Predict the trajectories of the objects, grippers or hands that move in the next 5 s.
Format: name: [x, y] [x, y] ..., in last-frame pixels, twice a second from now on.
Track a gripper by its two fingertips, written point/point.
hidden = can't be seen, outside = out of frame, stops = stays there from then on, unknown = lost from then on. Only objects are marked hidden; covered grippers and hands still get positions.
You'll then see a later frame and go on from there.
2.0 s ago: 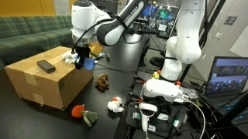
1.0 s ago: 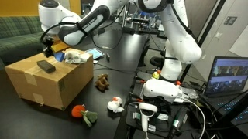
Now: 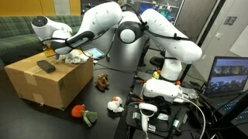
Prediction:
blue block: [57, 55] [53, 56] [51, 56] stops
dark grey eraser: [46, 66] [46, 66] [46, 66] [46, 66] [51, 67] [56, 67] [60, 65] [65, 62] [75, 64] [95, 72] [114, 82]
gripper: [58, 52]/[55, 53] [60, 47]/[50, 50] [55, 47]/[42, 50] [53, 56]/[40, 61] [56, 60]/[44, 66] [58, 66]/[47, 73] [57, 67]/[51, 72] [62, 64]/[56, 68] [73, 58]/[68, 62] [93, 60]/[88, 65] [114, 81]/[110, 87]

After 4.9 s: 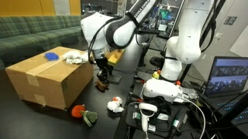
dark grey eraser: [112, 79] [125, 97] [118, 100] [108, 106] [102, 110] stops
gripper: [111, 78]/[107, 83] [124, 95]/[121, 101] [118, 96]/[115, 102] [108, 103]/[104, 109] [102, 105]/[97, 111] [101, 100]/[93, 110] [98, 107]/[91, 118] [92, 108]/[83, 120] [87, 107]/[77, 118] [86, 111]/[76, 121] [82, 110]/[71, 120]

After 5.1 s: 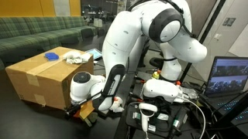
orange plush vegetable with green leaves: [84, 114] [85, 114] [86, 114] [86, 114] [89, 111] [93, 100] [89, 83] [80, 71] [67, 68] [60, 72] [58, 69]
gripper: [82, 109]/[71, 119] [82, 104]/[71, 114] [83, 105]/[75, 114] [81, 107]/[78, 111] [84, 108]/[82, 110] [89, 96]/[87, 99] [83, 79]/[81, 81] [74, 65]/[71, 67] [62, 63]/[60, 65] [56, 66]/[53, 68] [57, 63]/[51, 65]

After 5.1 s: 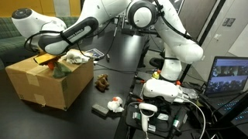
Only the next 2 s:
gripper: [57, 62]/[50, 65] [56, 55]/[41, 61] [64, 47]/[50, 54] [92, 41]/[83, 50] [120, 34]/[114, 43]

